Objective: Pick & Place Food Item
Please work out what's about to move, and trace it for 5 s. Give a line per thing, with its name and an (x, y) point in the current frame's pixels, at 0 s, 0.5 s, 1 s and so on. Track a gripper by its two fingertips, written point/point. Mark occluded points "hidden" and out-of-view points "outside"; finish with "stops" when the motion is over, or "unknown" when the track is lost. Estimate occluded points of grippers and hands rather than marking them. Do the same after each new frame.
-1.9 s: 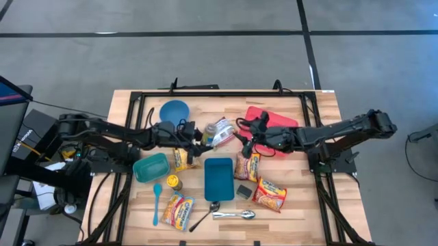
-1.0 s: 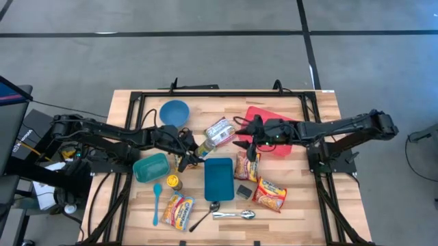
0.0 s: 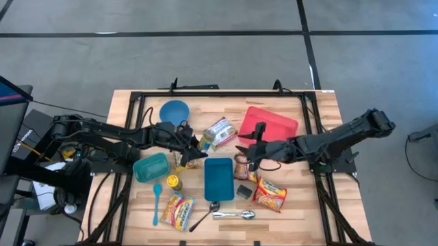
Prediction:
spice jar with silver lid: (206, 141) (206, 139) (206, 138) (206, 137) (206, 137) (208, 136) (213, 137) (216, 137) (216, 137) (217, 137) (219, 134)
robot's left gripper: (209, 148)/(208, 154) (207, 149)/(206, 151) (207, 151)/(206, 153) (207, 151)/(206, 153) (207, 151)/(206, 152) (208, 149)/(207, 151) (216, 152)/(215, 153) (216, 151)/(215, 153) (216, 151)/(215, 154) (216, 151)/(215, 155) (214, 155)/(212, 159)
robot's right gripper: (236, 146)/(237, 136) (225, 143)/(224, 139) (215, 140)/(214, 138) (215, 143)/(211, 140) (212, 142)/(208, 140) (211, 139)/(207, 138) (214, 138)/(209, 137) (214, 139)/(210, 138) (214, 139)/(210, 138) (214, 138)/(211, 137) (216, 135)/(213, 134)

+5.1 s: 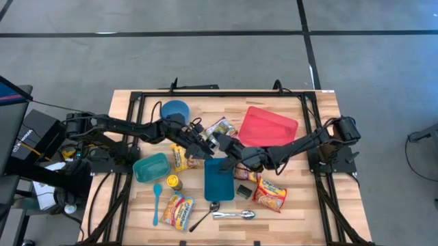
spice jar with silver lid: (220, 134) (224, 122) (227, 123) (229, 127) (229, 138) (225, 151) (216, 158) (213, 160) (209, 163) stops
robot's left gripper: (214, 155)/(212, 160) (213, 162)/(210, 168) (217, 155)/(213, 164) (216, 141)/(216, 152) (215, 134)/(218, 144) (213, 120)/(218, 130) stops
robot's right gripper: (216, 133)/(214, 132) (224, 120)/(223, 116) (233, 118)/(235, 112) (232, 131)/(235, 124) (230, 142)/(232, 136) (224, 159)/(225, 152) (216, 164)/(216, 158) (210, 170)/(210, 163) stops

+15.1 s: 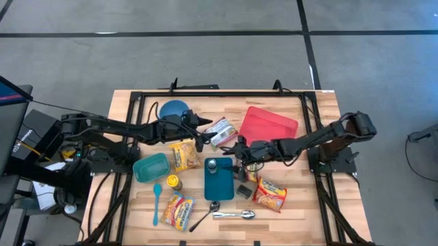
robot's left gripper: (213, 122)/(217, 133) (206, 127)/(209, 139) (203, 129)/(206, 141) stops
robot's right gripper: (223, 168)/(223, 155) (231, 178)/(231, 165) (233, 177)/(234, 165) (235, 178)/(237, 165) (241, 184)/(243, 171) (248, 190)/(252, 177) (246, 194)/(250, 182) stops

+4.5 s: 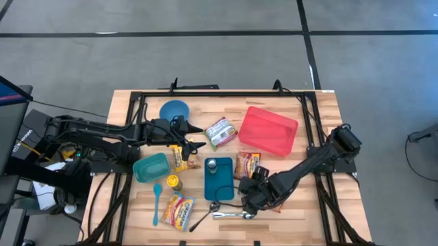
small black box: (244, 192) (244, 192) (244, 192) (244, 192) (244, 192) (243, 192) (242, 188) (240, 180) (229, 169) (220, 169) (218, 171)
robot's right gripper: (245, 195)/(249, 183) (246, 195)/(249, 183) (246, 192)/(247, 186) (245, 193)/(246, 187) (244, 193)/(245, 187) (244, 193)/(245, 187) (245, 193)/(246, 187) (246, 182)/(247, 176) (234, 171)/(235, 165) (228, 171)/(228, 164) (226, 172)/(226, 166)

